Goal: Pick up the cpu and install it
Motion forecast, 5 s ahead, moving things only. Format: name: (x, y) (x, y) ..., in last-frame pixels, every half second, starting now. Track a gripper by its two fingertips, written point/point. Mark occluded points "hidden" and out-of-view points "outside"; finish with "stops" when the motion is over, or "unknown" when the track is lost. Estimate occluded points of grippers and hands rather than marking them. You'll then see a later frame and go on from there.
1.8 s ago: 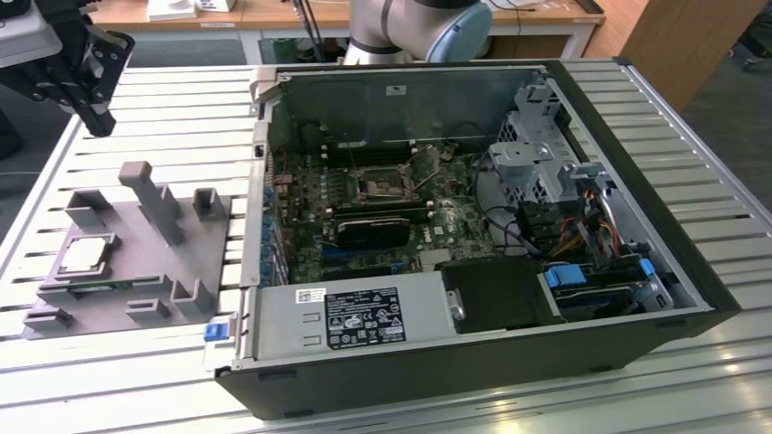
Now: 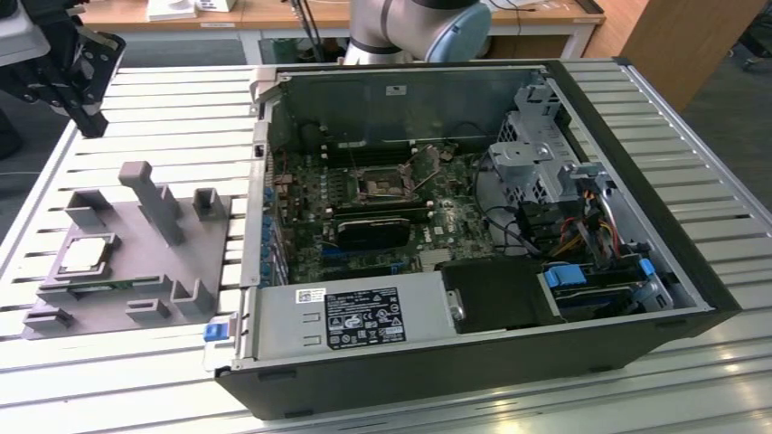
gripper: (106, 155)/(106, 155) (104, 155)/(104, 155) (102, 155)/(101, 155) (99, 156)/(99, 156) (97, 156)/(96, 156) (94, 156)/(94, 157) (92, 157)/(91, 157) (89, 157)/(89, 157) (87, 158)/(86, 158) stops

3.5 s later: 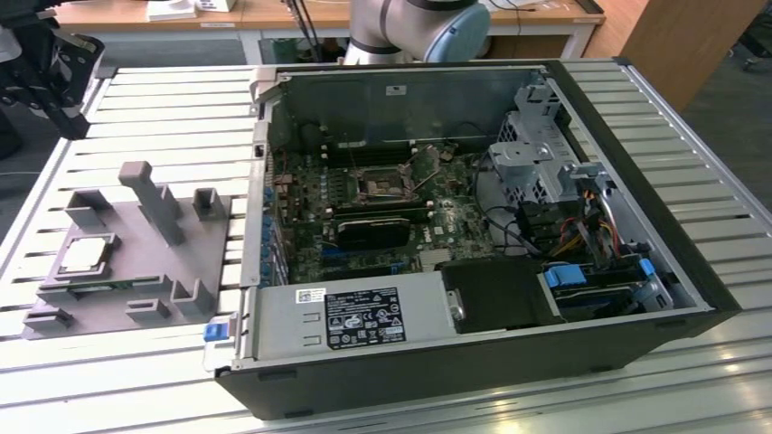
gripper: (89, 157)/(89, 157) (87, 158)/(86, 158) (85, 158)/(84, 158) (82, 158)/(81, 158) (79, 159)/(79, 159) (76, 159)/(76, 159) (74, 159)/(73, 159) (71, 160)/(70, 160) (67, 160)/(66, 160) (63, 161)/(63, 161) (60, 161)/(59, 161)

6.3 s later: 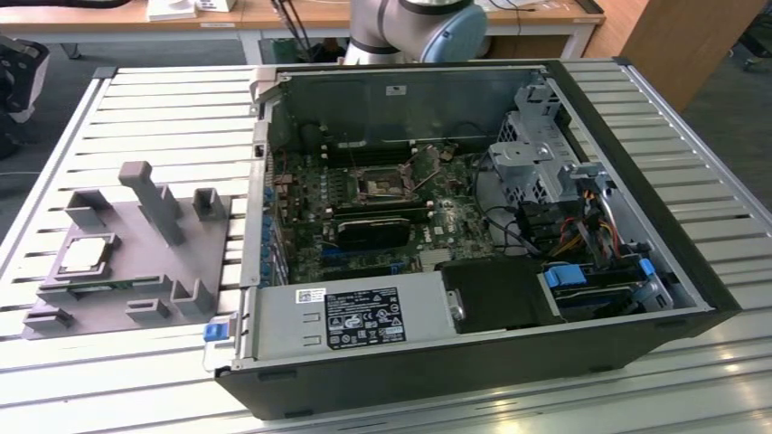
gripper: (44, 163)/(43, 163) (34, 165)/(34, 165) (19, 168)/(18, 168) (12, 172)/(12, 172) (13, 175)/(12, 175) (14, 177)/(13, 177) (14, 178)/(14, 178) (15, 180)/(15, 180) (17, 182)/(16, 182) (20, 186)/(19, 186) (24, 193)/(23, 193)

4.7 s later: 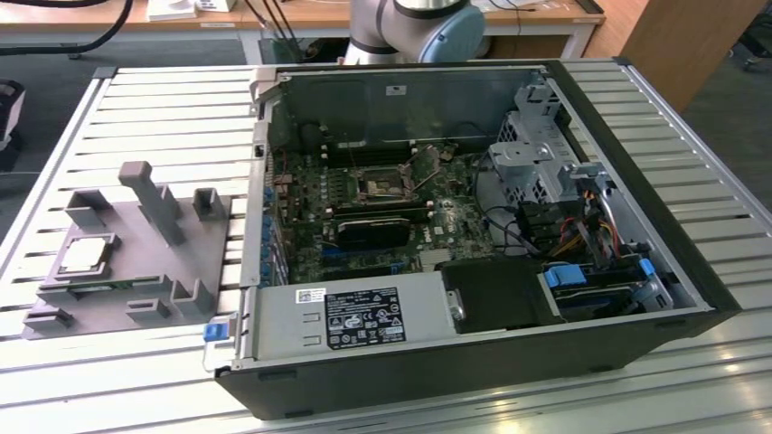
gripper: (21, 189)/(21, 189) (25, 195)/(24, 195) (28, 202)/(28, 202) (32, 205)/(31, 205) (36, 209)/(35, 209) (51, 215)/(29, 215) (66, 219)/(22, 220) (74, 222)/(22, 225) (78, 227)/(27, 230) stops

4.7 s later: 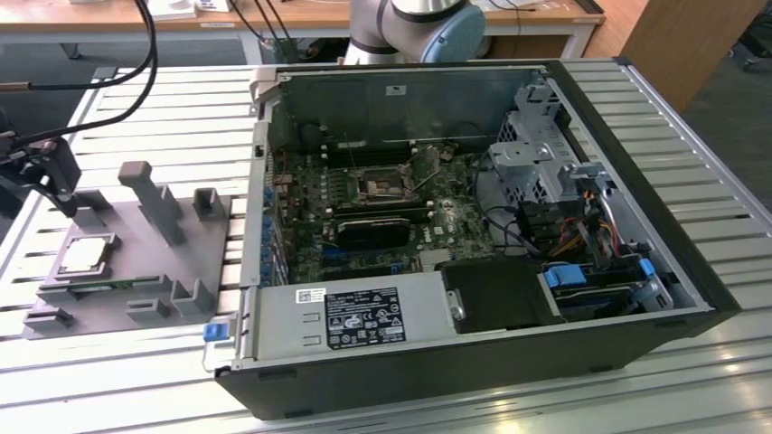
gripper: (81, 230)/(31, 233) (82, 232)/(33, 234) (84, 234)/(35, 236) (87, 237)/(39, 240) (89, 239)/(41, 242) (90, 241)/(42, 243) (92, 242)/(44, 245) (93, 244)/(45, 246) (95, 246)/(47, 248) (98, 250)/(52, 253) (100, 252)/(54, 255)

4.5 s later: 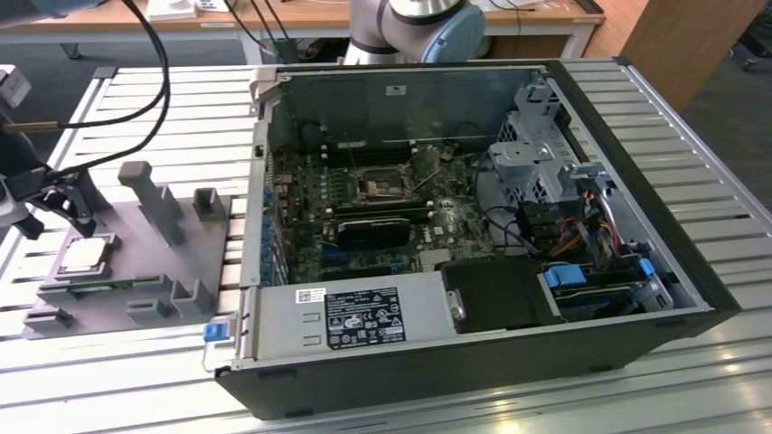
gripper: (98, 250)/(52, 253) (100, 252)/(54, 255) (101, 258)/(55, 261) (102, 262)/(56, 266) (106, 265)/(60, 268) (109, 268)/(64, 271) (112, 268)/(69, 270) (114, 269)/(70, 271) (115, 271)/(72, 273) stops

